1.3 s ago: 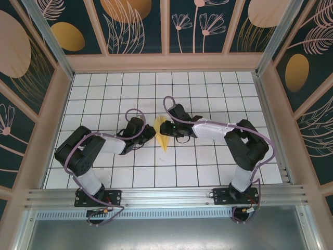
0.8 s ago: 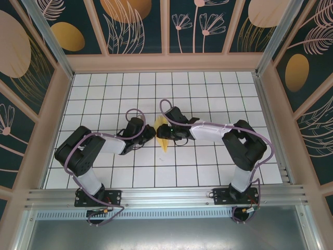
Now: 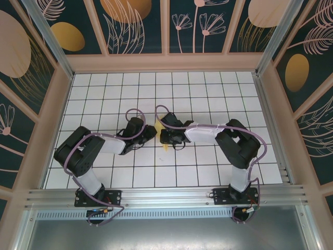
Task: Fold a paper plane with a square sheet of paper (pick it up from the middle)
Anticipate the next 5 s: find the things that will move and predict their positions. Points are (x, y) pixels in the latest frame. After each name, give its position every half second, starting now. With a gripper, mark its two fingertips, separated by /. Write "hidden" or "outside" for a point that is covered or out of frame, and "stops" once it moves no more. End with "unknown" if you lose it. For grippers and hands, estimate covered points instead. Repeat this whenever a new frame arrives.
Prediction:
yellow paper plane: (163, 131) (168, 129) (169, 122) (170, 114) (171, 105) stops
robot's left gripper: (153, 132)/(155, 131) (142, 131)/(151, 126) (132, 131)/(146, 124) (126, 130)/(142, 123) (125, 130)/(141, 124) (123, 125)/(139, 118) (103, 110)/(122, 104) (77, 127)/(94, 117) (84, 119)/(103, 114) (88, 118)/(106, 114) (86, 116)/(105, 112)
robot's right gripper: (163, 139)/(167, 140) (169, 135)/(171, 135) (167, 132)/(170, 132) (170, 125)/(171, 125) (173, 112)/(174, 112) (169, 109)/(177, 109) (202, 87)/(218, 93) (241, 110)/(257, 120) (233, 112)/(250, 118) (228, 111)/(245, 115) (226, 111)/(244, 114)

